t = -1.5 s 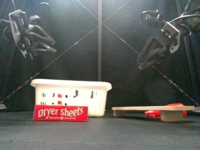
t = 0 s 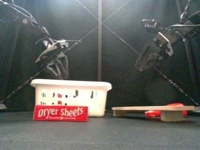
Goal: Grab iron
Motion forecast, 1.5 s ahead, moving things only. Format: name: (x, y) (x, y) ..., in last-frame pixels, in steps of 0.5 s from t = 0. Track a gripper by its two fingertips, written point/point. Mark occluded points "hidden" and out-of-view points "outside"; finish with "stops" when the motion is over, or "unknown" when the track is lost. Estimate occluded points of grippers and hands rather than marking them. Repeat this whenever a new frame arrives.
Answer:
left gripper: (67, 79)/(62, 80) (62, 91)/(52, 91) (61, 98)/(50, 98) (61, 101)/(49, 101)

